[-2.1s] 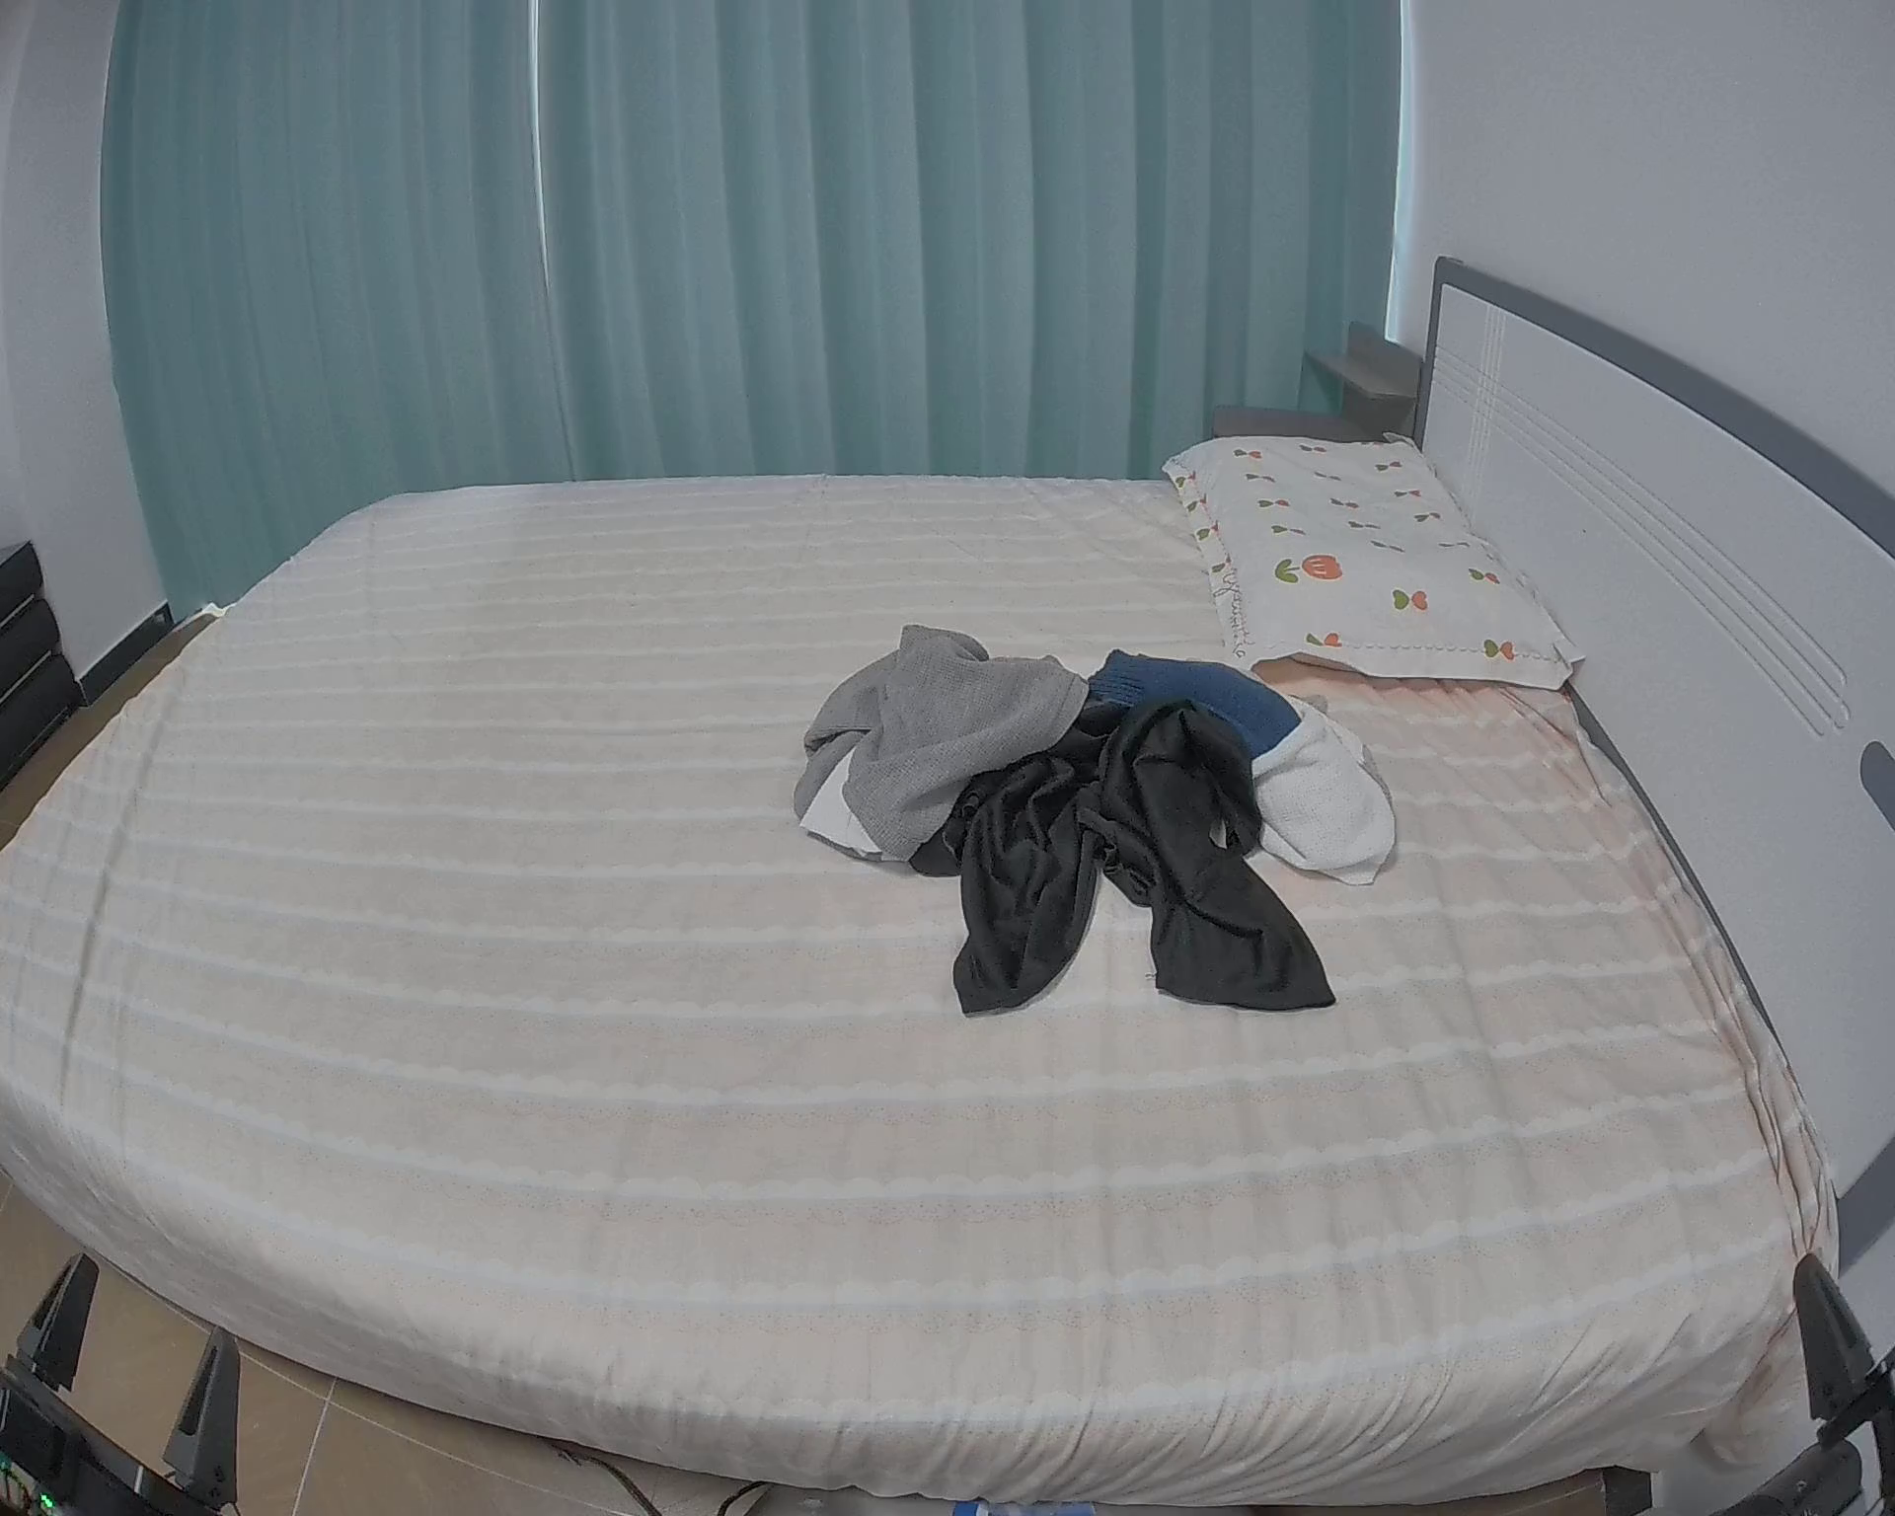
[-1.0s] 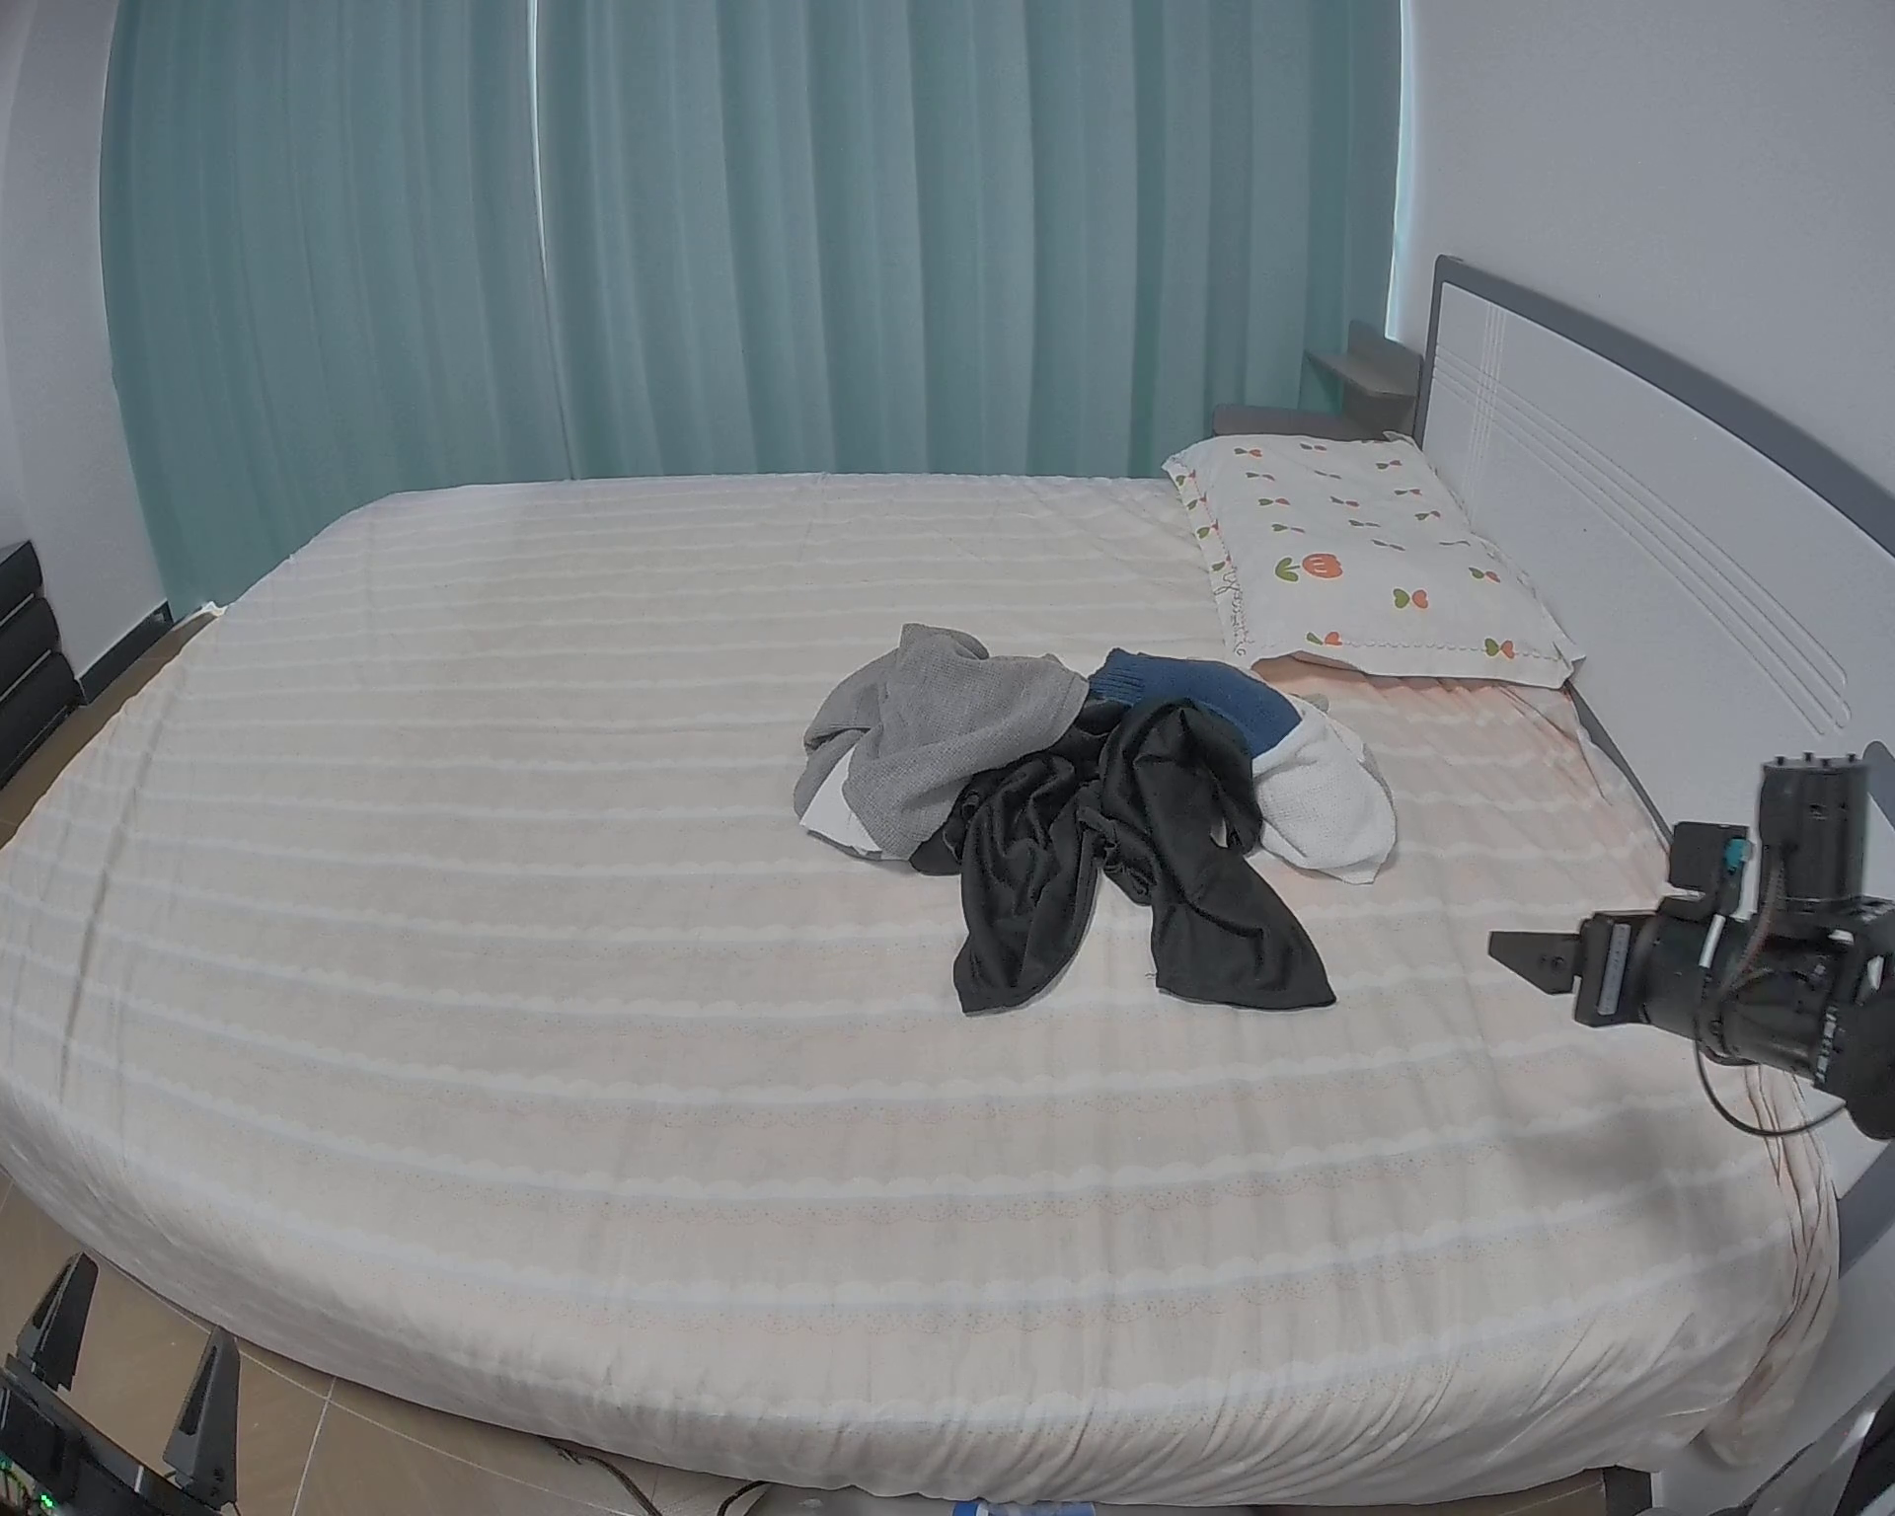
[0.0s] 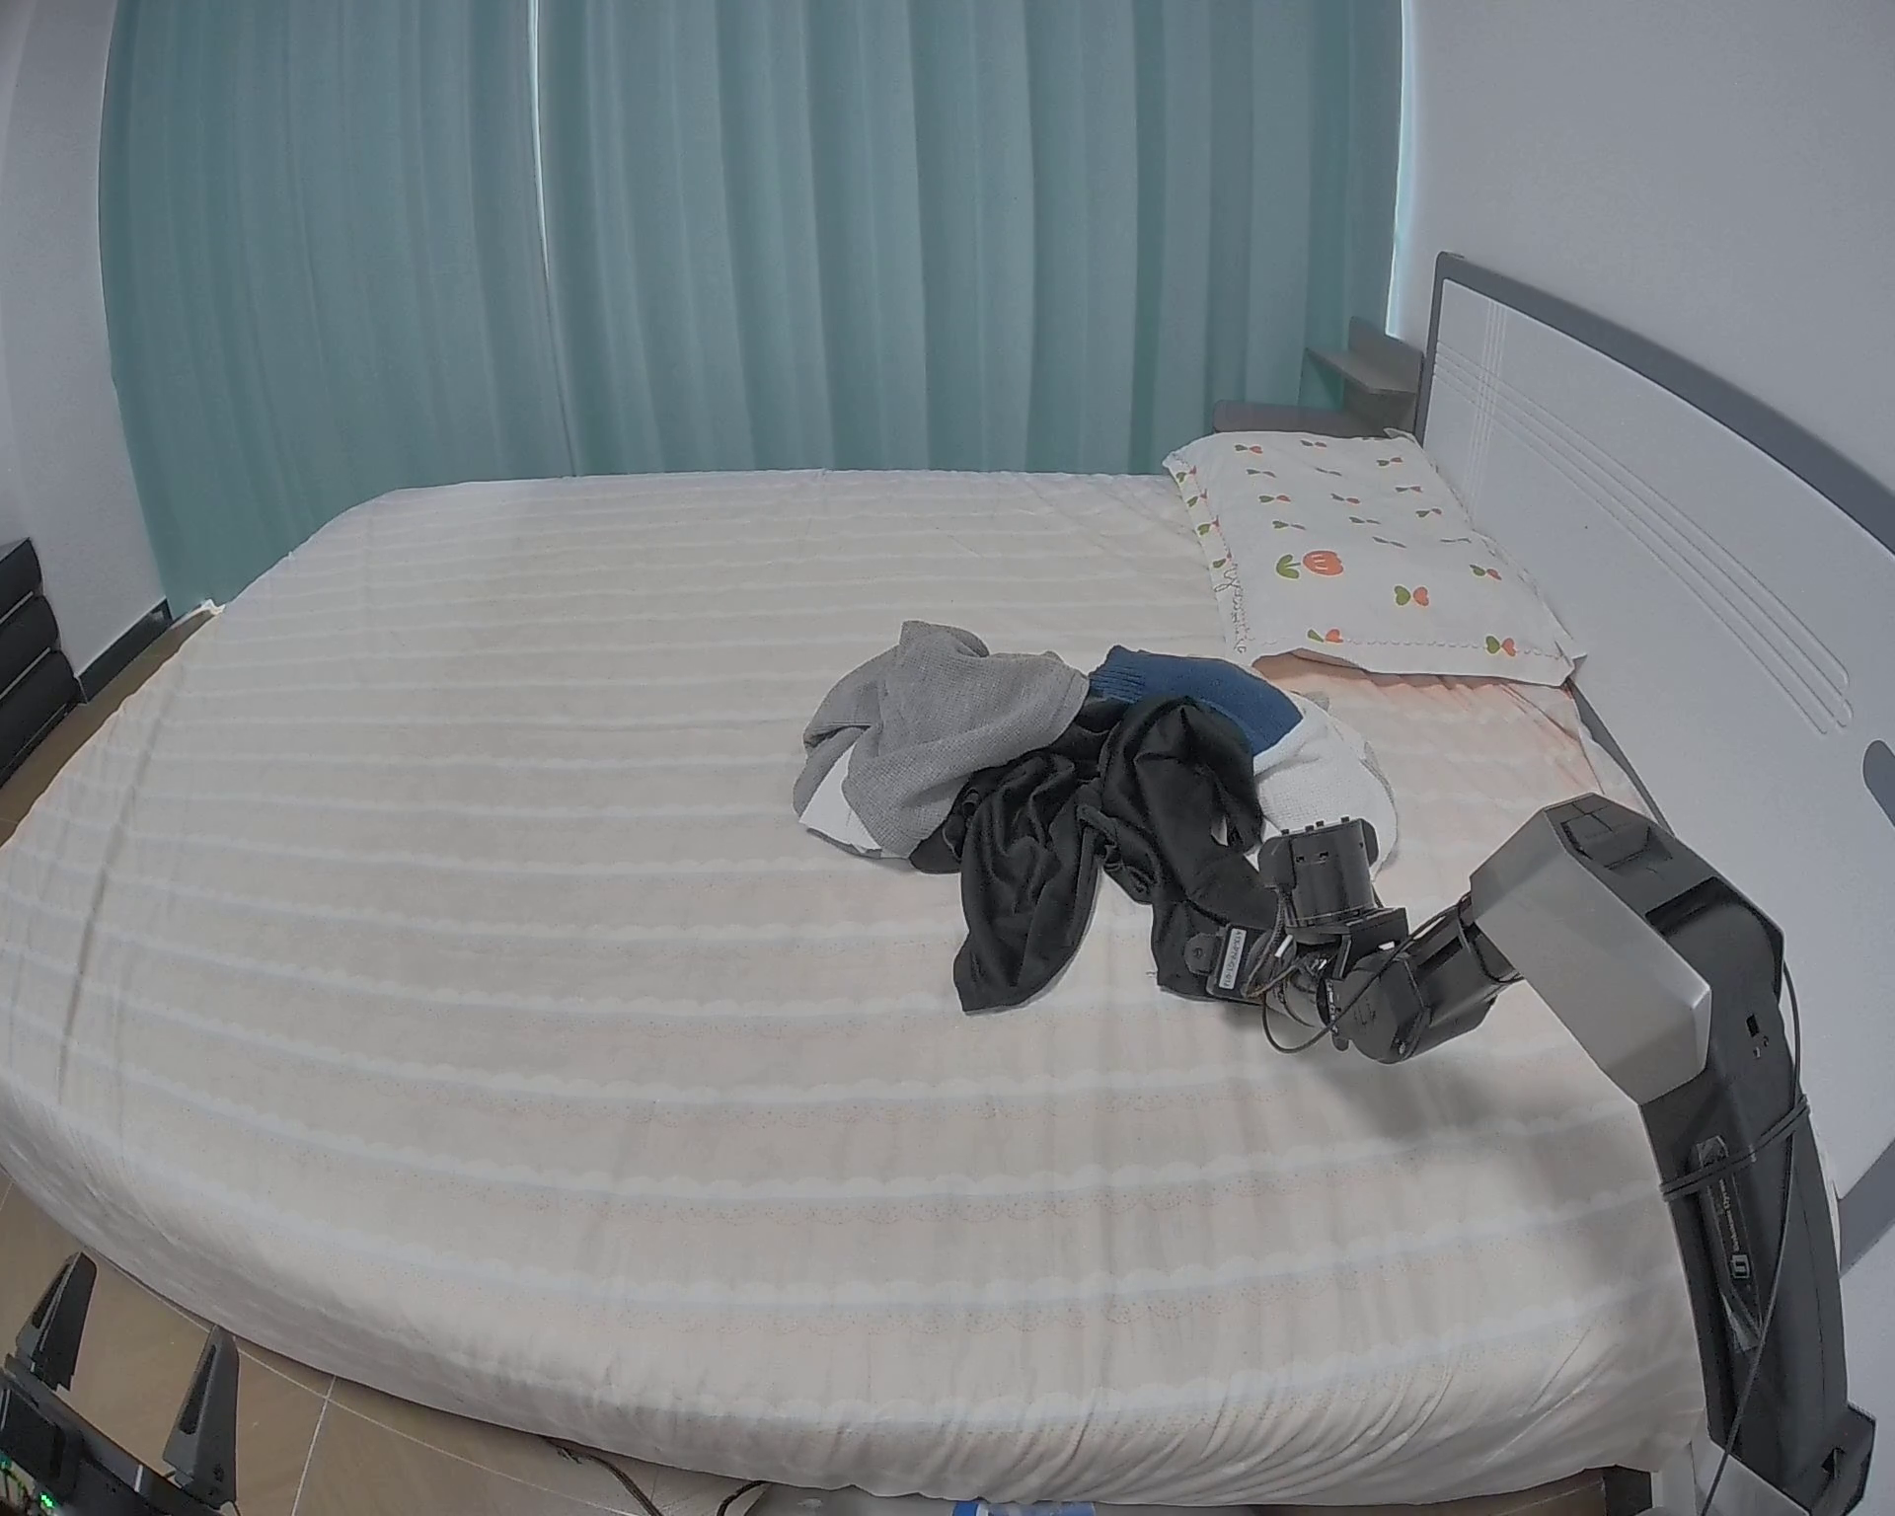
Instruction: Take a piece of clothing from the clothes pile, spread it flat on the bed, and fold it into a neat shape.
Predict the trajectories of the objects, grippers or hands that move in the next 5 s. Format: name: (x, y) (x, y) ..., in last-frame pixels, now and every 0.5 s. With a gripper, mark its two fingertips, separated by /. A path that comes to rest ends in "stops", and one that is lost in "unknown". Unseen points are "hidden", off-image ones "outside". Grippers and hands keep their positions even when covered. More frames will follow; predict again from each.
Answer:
black T-shirt: (1128, 850) (1128, 849) (1125, 846) (1131, 859) (1159, 885) (1188, 884) (1182, 879) (1185, 880) (1186, 883) (1187, 886) (1181, 901)
robot's left gripper: (93, 1262)/(225, 1334) (93, 1262)/(225, 1334) (93, 1262)/(225, 1334) outside/(87, 1233) (103, 935)/(220, 975) (488, 913)/(646, 940) (788, 985)/(963, 1007) (891, 1009)/(1053, 1013) (908, 1028)/(1056, 1026) (937, 1039)/(1064, 1030) (949, 972)/(957, 970)
robot's right gripper: (1199, 936)/(1307, 958) (1247, 943)/(1255, 945) (1256, 926)/(1265, 931) (1284, 846)/(1291, 851) (1321, 750)/(1327, 757) (1329, 702)/(1334, 710) (1266, 652)/(1273, 659) (1255, 611)/(1262, 618) (1297, 531)/(1303, 539) (1296, 523)/(1302, 531) (1315, 570)/(1321, 577)

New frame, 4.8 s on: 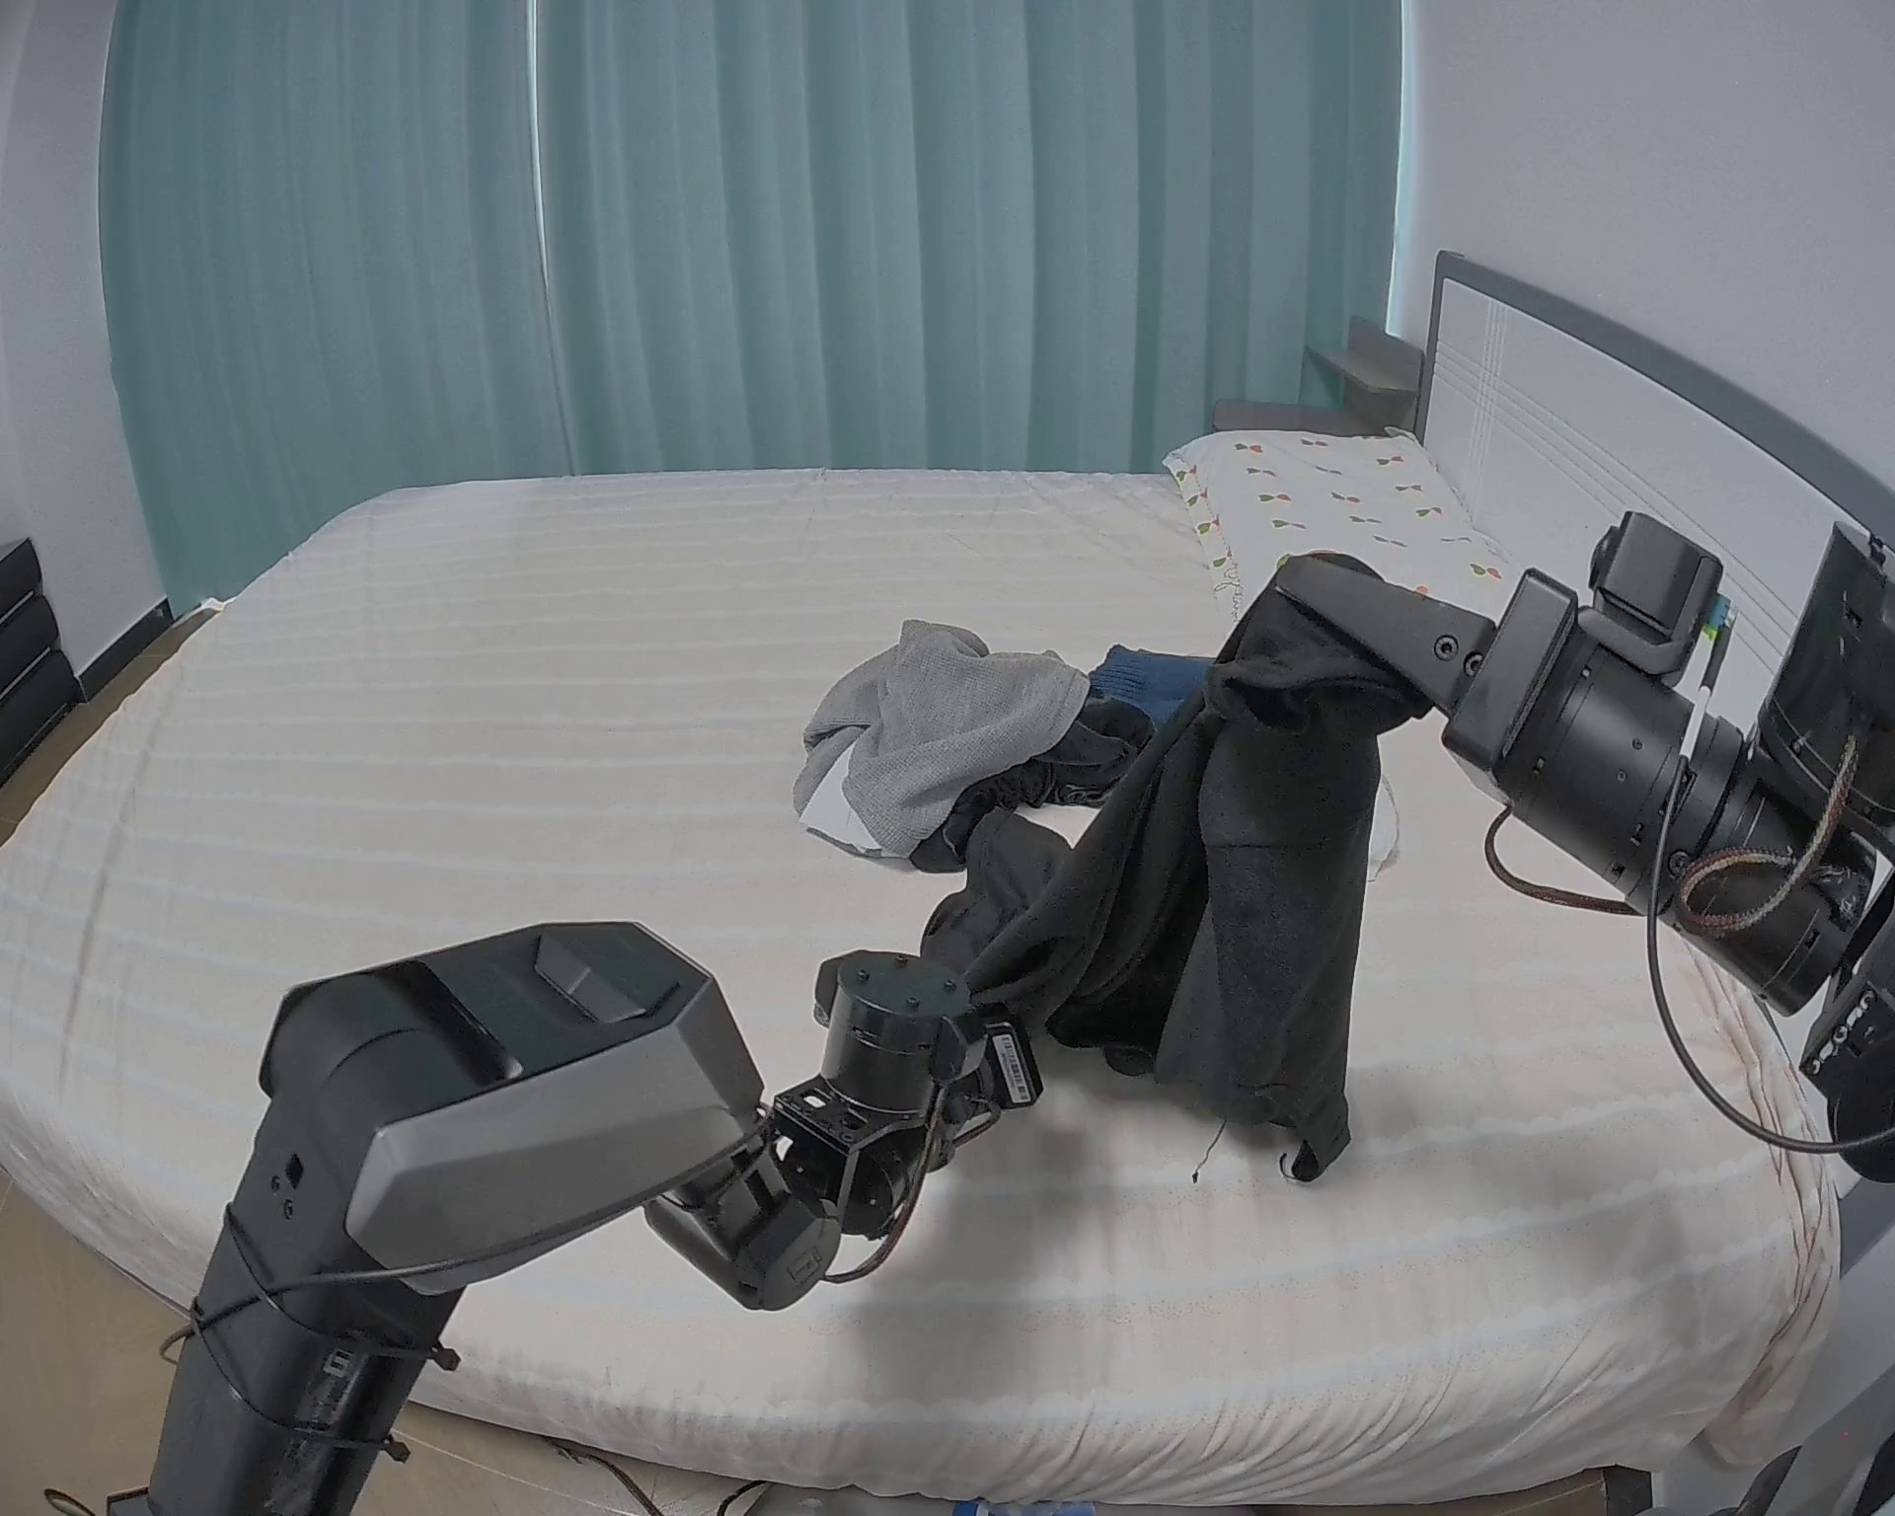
black T-shirt: (1187, 888) (1173, 921) (1107, 788) (1089, 844) (1070, 900) (1051, 956) (1089, 950) (1119, 944) stops
robot's left gripper: (975, 1016)/(984, 1014) (873, 847)/(881, 843) (715, 652)/(722, 644) (700, 894)/(706, 886) (708, 954)/(714, 947) (679, 928)/(684, 921) (665, 909)/(670, 902) (662, 905)/(667, 897) (654, 889)/(659, 881) (644, 878)/(649, 870) (643, 876)/(648, 868)
robot's right gripper: (1308, 547)/(1314, 555) (1302, 601)/(1309, 608) (1347, 354)/(1353, 363) (1356, 707)/(1361, 715) (1348, 779)/(1353, 786) (1345, 780)/(1350, 787) (1346, 734)/(1352, 741) (1329, 741)/(1334, 749) (1322, 711)/(1328, 718) (1298, 684)/(1303, 691) (1298, 696)/(1302, 703)

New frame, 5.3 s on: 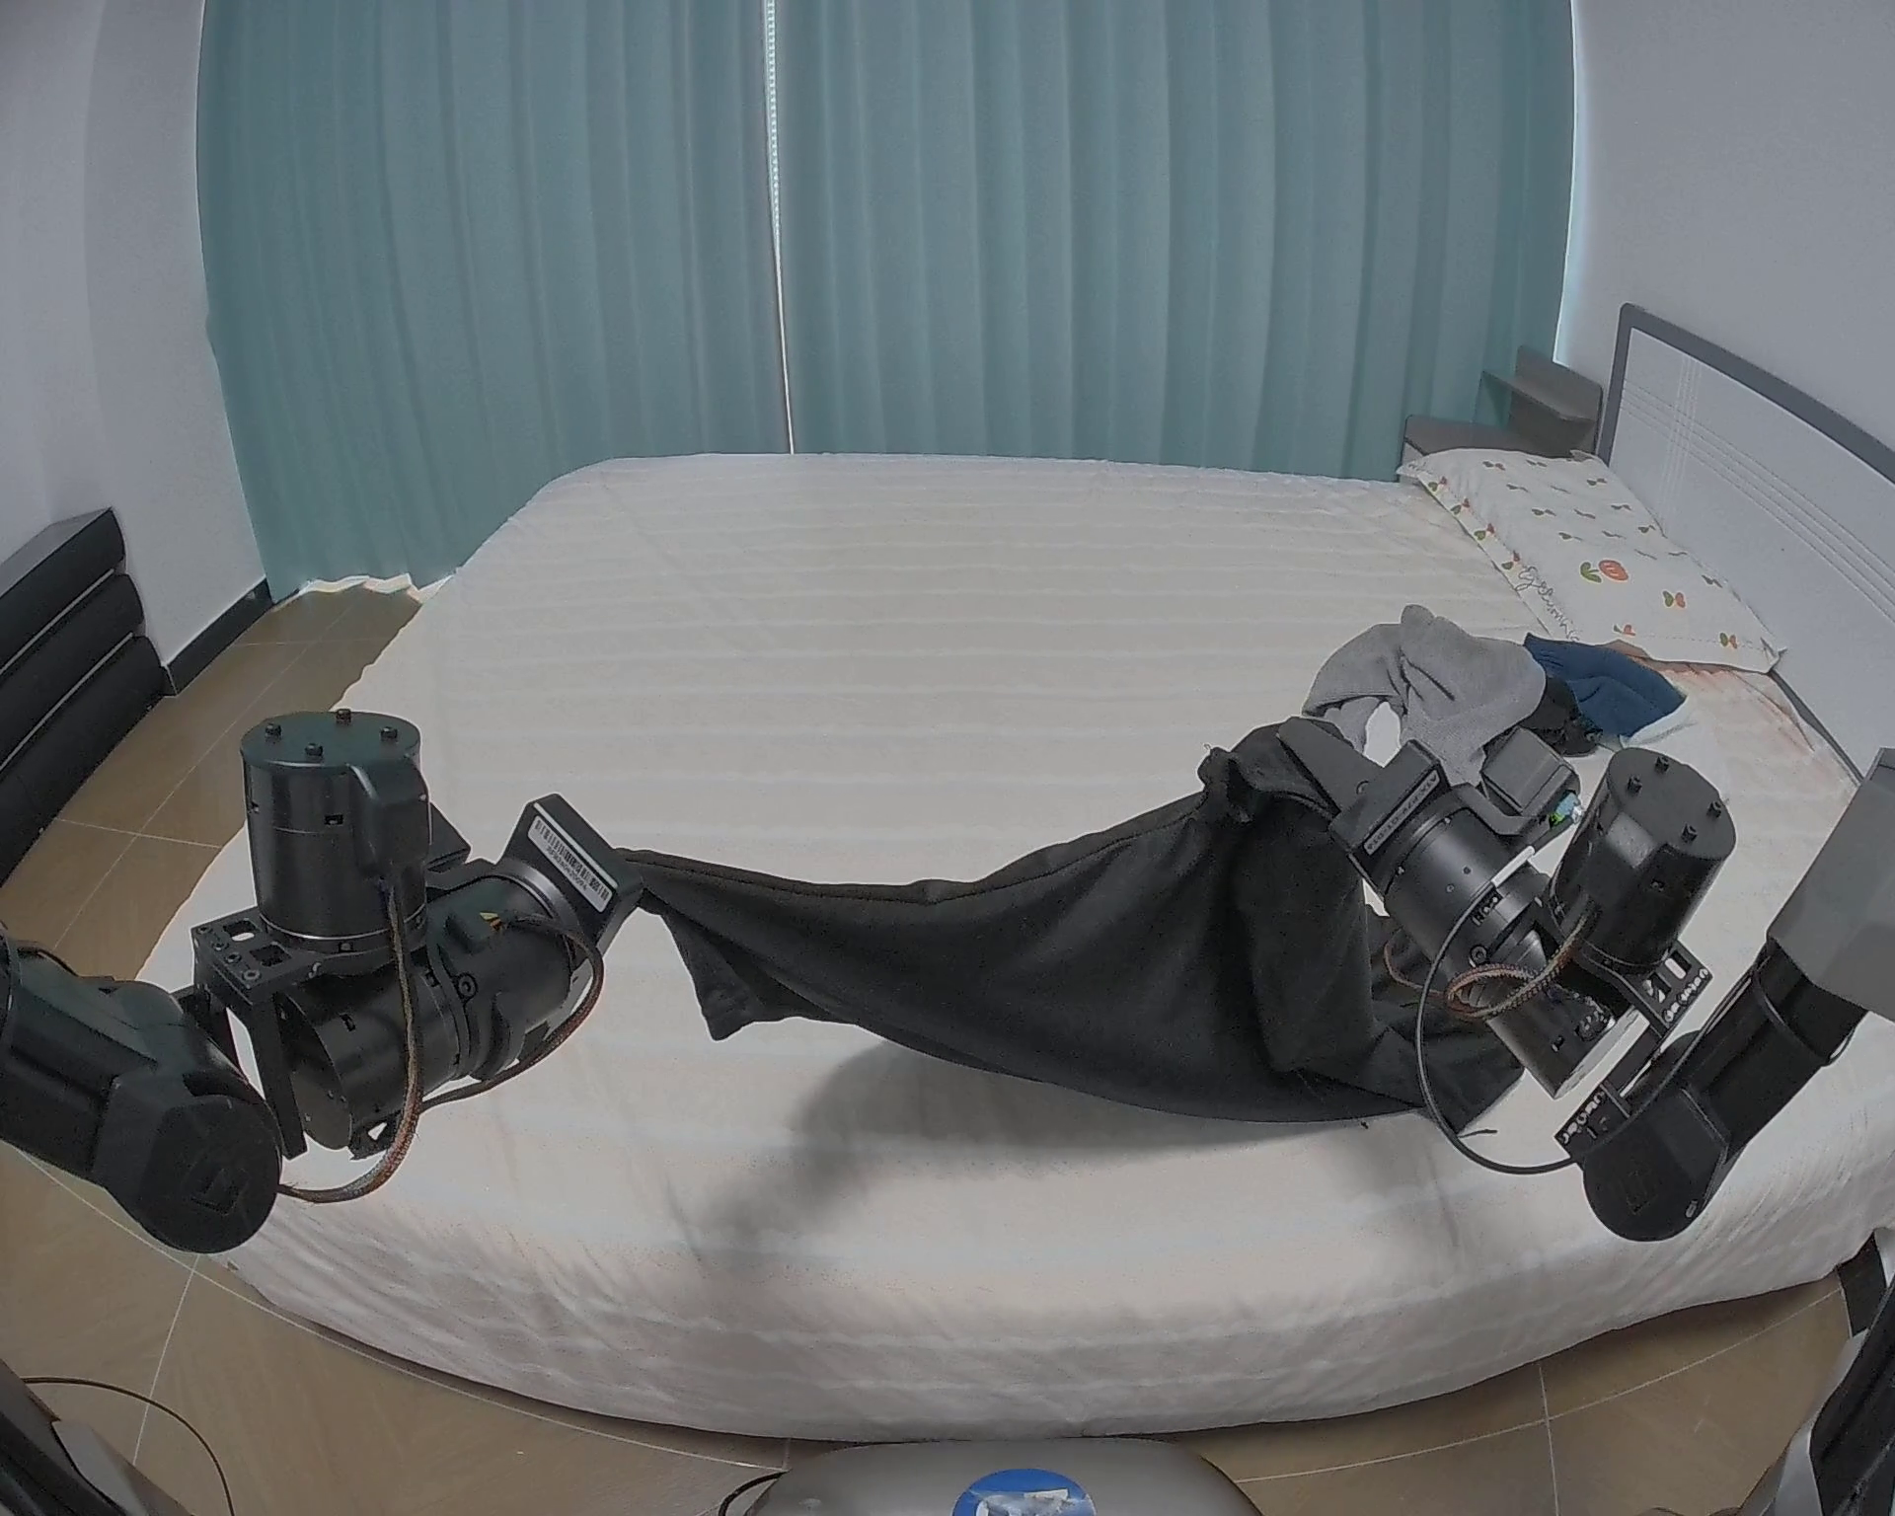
black T-shirt: (1125, 951) (1131, 944) (1099, 897) (1092, 816) (1115, 846) (1084, 986) (1087, 1084) (1087, 1116) stops
robot's left gripper: (650, 882)/(655, 874) (691, 904)/(697, 896) (623, 836)/(630, 827) (581, 516)/(587, 504) (704, 627)/(710, 619) (783, 695)/(788, 688) (817, 816)/(821, 810) (768, 906)/(845, 807) (699, 974)/(801, 897) (688, 1058)/(793, 976) (672, 1127)/(769, 1032)
robot's right gripper: (1307, 714)/(1312, 721) (1364, 717)/(1369, 725) (1525, 587)/(1530, 596) (1644, 88)/(1650, 103) (1397, 255)/(1405, 264) (1338, 504)/(1345, 510) (1300, 673)/(1307, 678) (1266, 738)/(1354, 796) (1312, 804)/(1400, 859) (1339, 854)/(1415, 926) (1350, 909)/(1410, 998)

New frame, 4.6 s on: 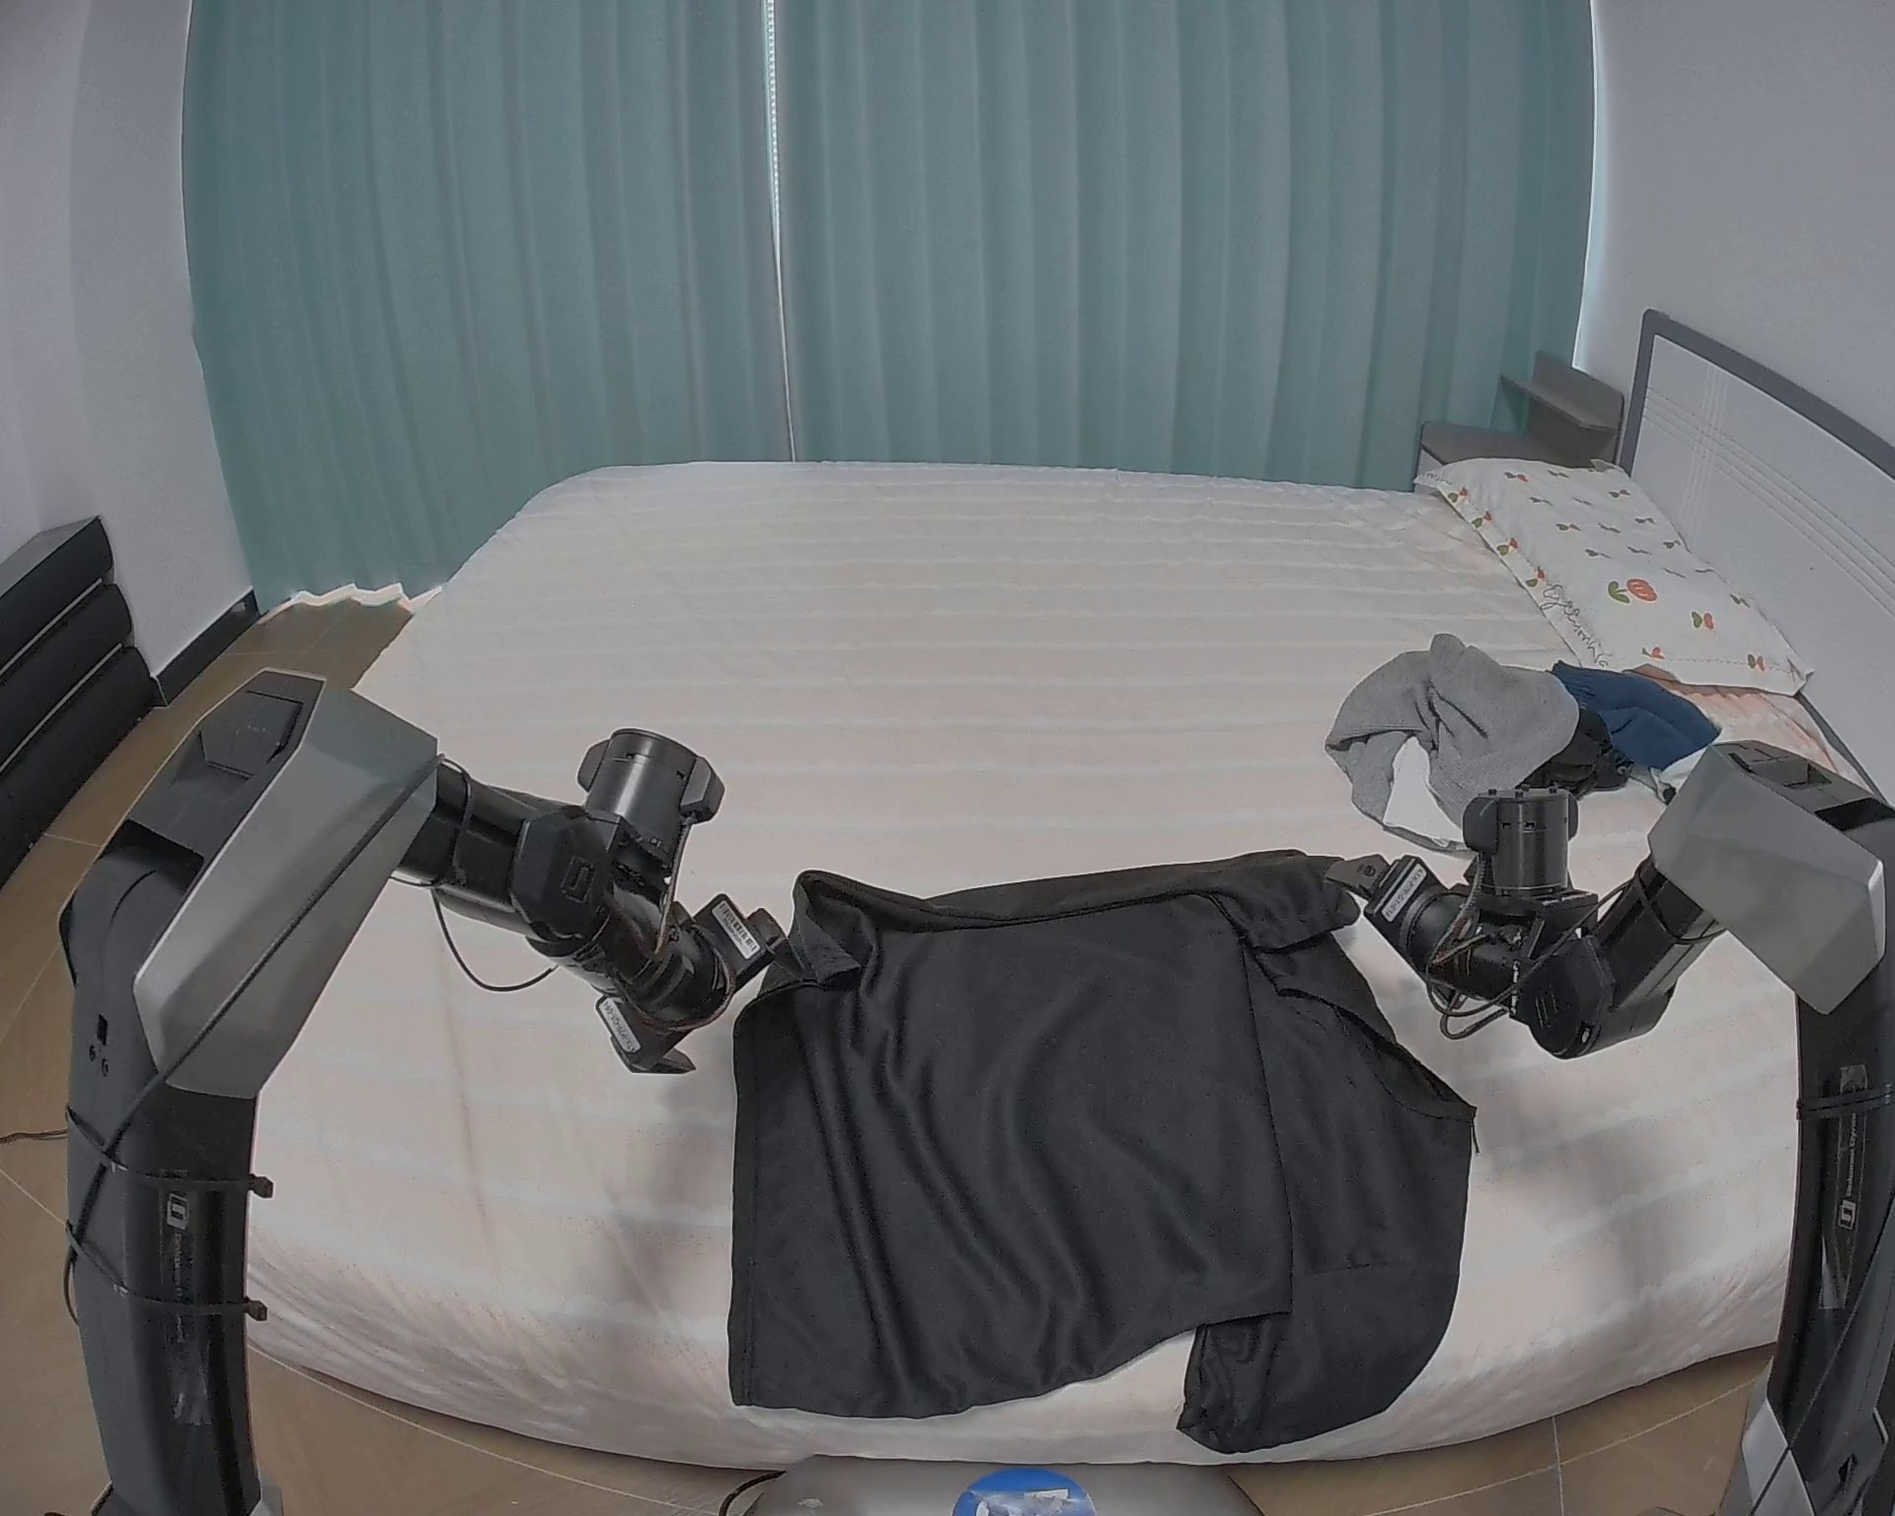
robot's left gripper: (687, 1063)/(790, 977) (674, 1128)/(767, 1030) (680, 1135)/(758, 1022) (686, 1108)/(753, 988) (686, 1110)/(753, 989) (686, 1107)/(752, 987) (673, 1062)/(737, 941) (696, 954)/(758, 839) (763, 969)/(841, 875) (786, 925)/(791, 921) (748, 766)/(752, 761)
robot's right gripper: (1340, 863)/(1411, 941) (1358, 913)/(1416, 1002) (1317, 907)/(1380, 996) (1277, 911)/(1340, 1001) (1290, 899)/(1348, 989) (1375, 922)/(1378, 927) (1431, 913)/(1434, 919) (1425, 864)/(1454, 958) stops

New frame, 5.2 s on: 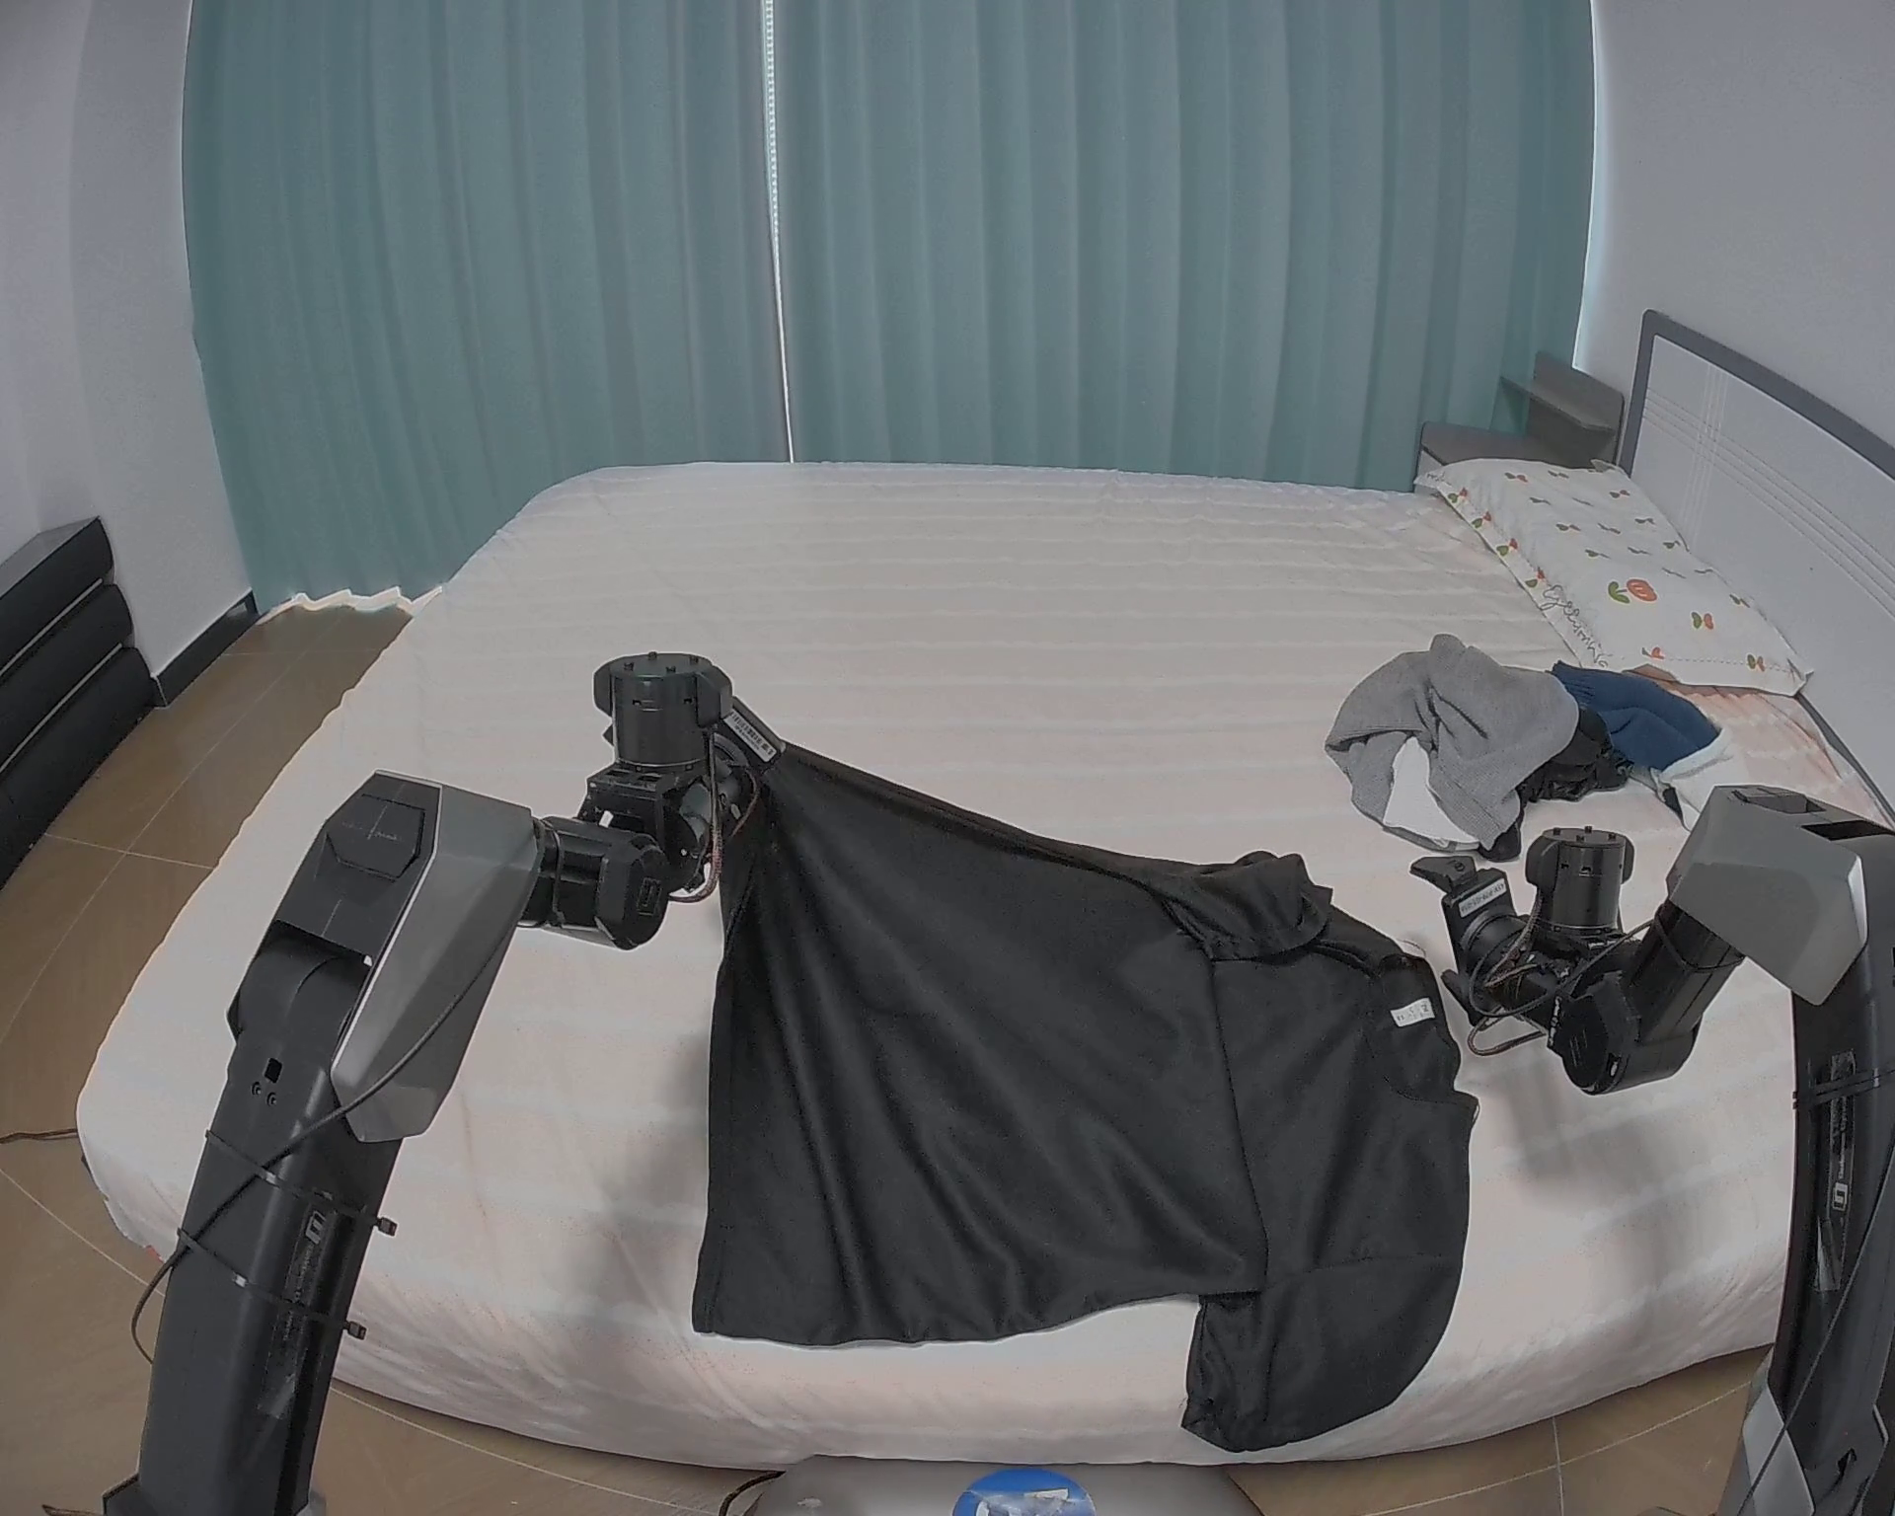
black T-shirt: (1075, 1096) (1069, 1094) (1066, 1097) (1066, 1098) (1066, 1090) (1064, 1070) (1063, 1050) (1063, 1042) (1063, 1042) (1053, 1044) (1042, 1046)
robot's left gripper: (733, 747)/(738, 742) (708, 746)/(713, 742) (625, 780)/(705, 712) (609, 871)/(688, 794) (587, 1009)/(666, 912) (632, 1169)/(709, 1054) (647, 1247)/(738, 1149) (679, 1230)/(774, 1136) (679, 1227)/(780, 1143) (710, 1210)/(716, 1205) (608, 1219)/(614, 1214)
robot's right gripper: (1424, 859)/(1449, 963) (1425, 856)/(1450, 959) (1425, 857)/(1449, 961) (1430, 860)/(1456, 965) (1419, 866)/(1459, 971) (1414, 966)/(1460, 1070) (1406, 1011)/(1454, 1112) (1414, 1022)/(1462, 1121) (1411, 1021)/(1460, 1119) (1407, 1029)/(1457, 1126) (1403, 1076)/(1463, 1161)

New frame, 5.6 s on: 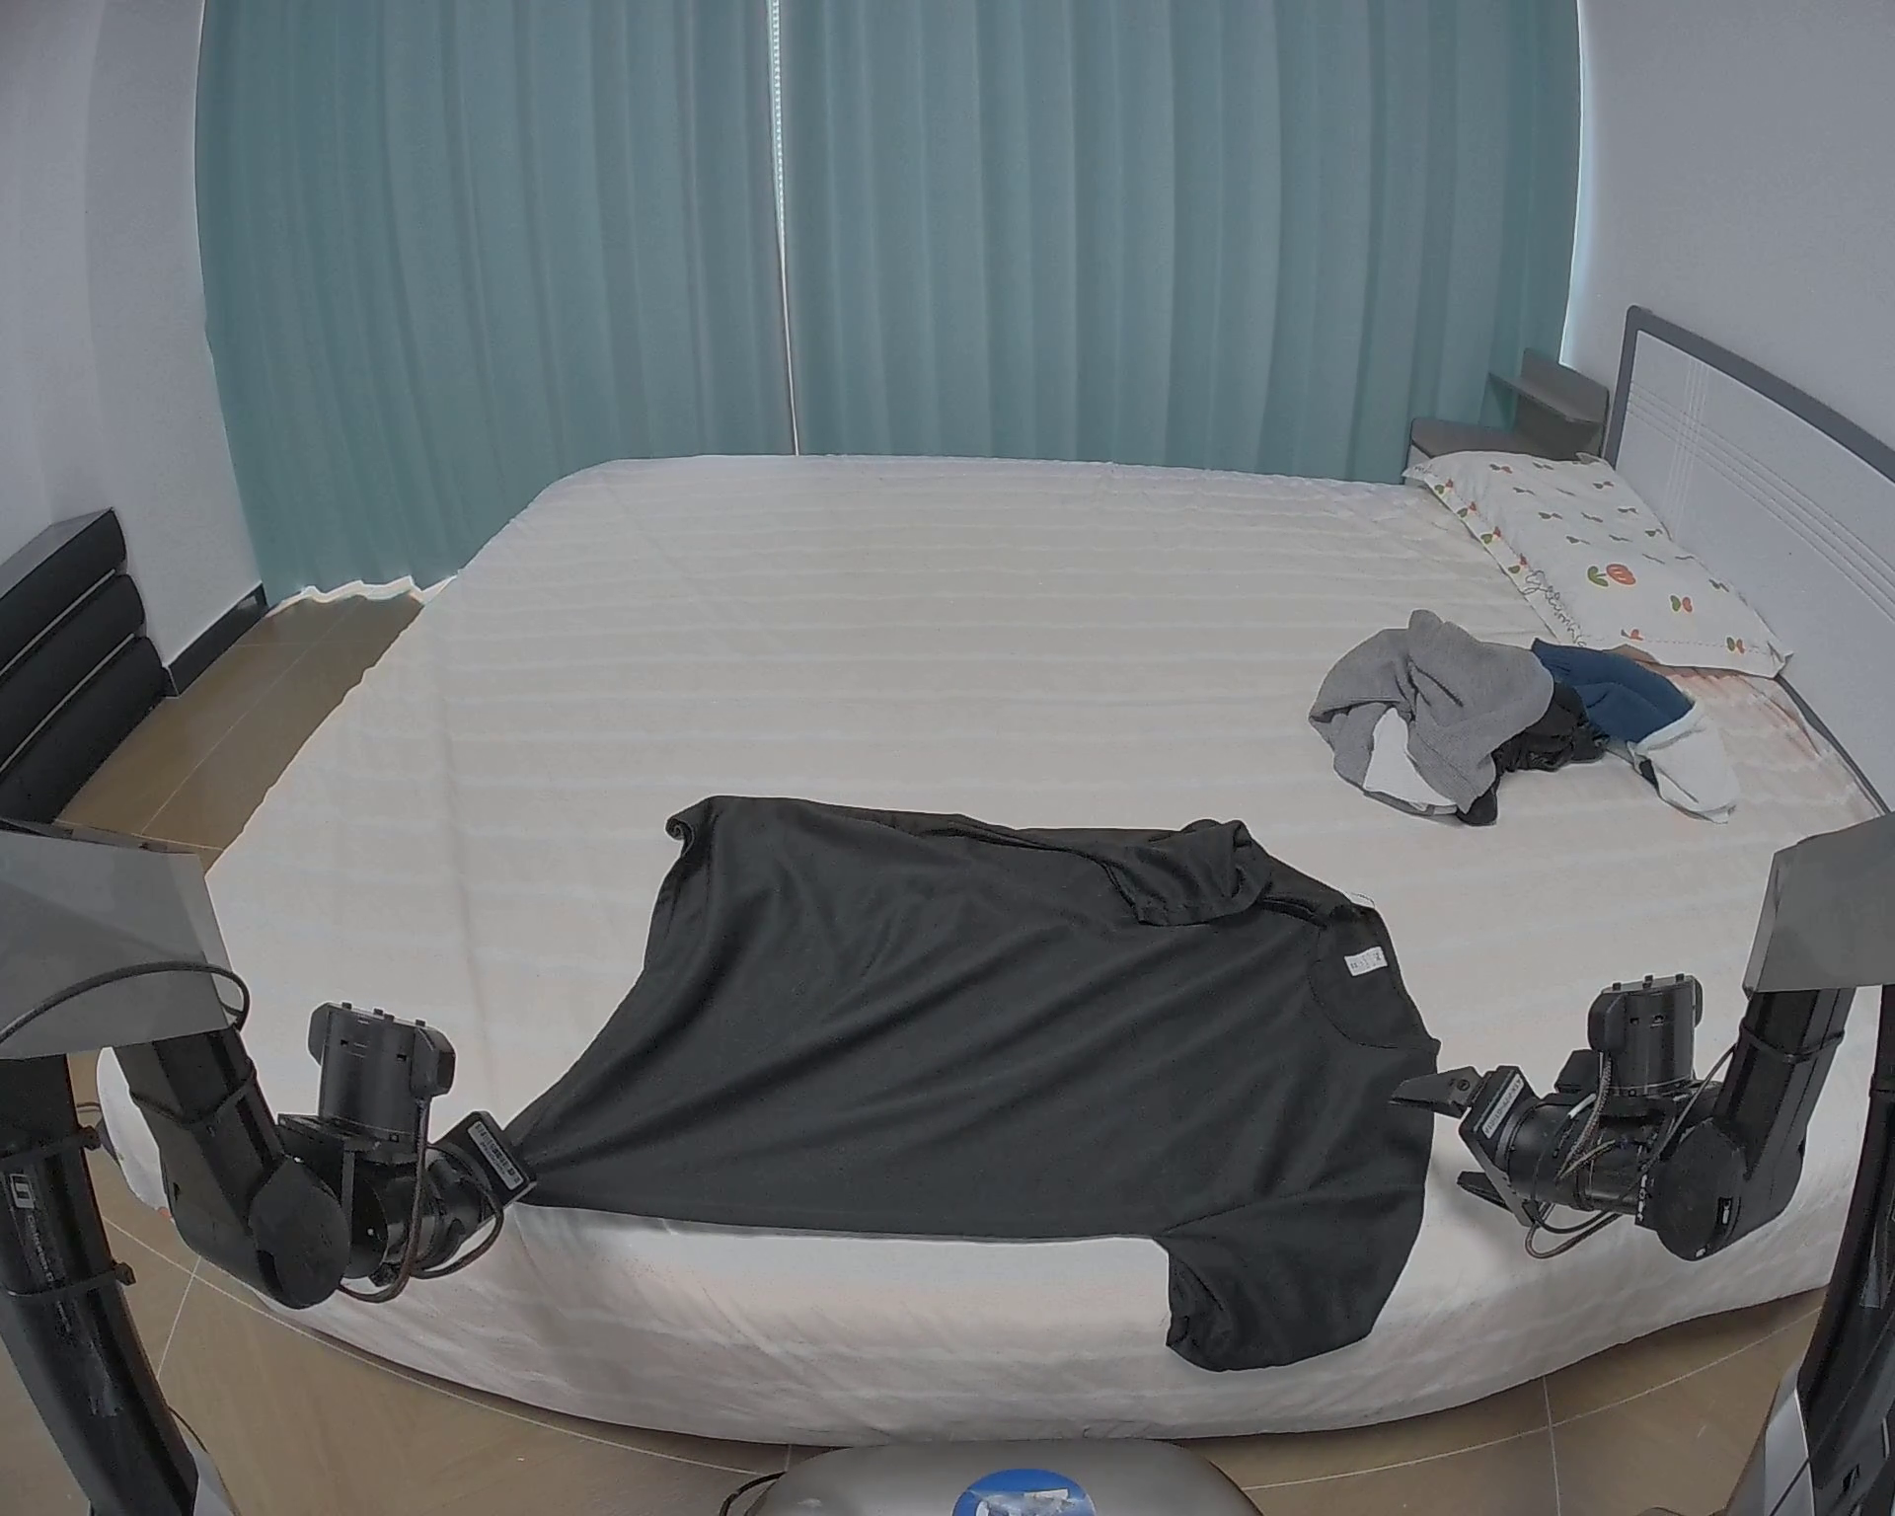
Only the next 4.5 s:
robot's right gripper: (1404, 1081)/(1465, 1164) (1393, 1064)/(1438, 1125) (1394, 1032)/(1397, 1036) (1385, 1060)/(1441, 1105) (1371, 1069)/(1427, 1112) (1373, 1011)/(1377, 1014) (1335, 981)/(1339, 984) (1323, 975)/(1398, 1036) (1336, 1114)/(1418, 1155) (1286, 1139)/(1369, 1176)

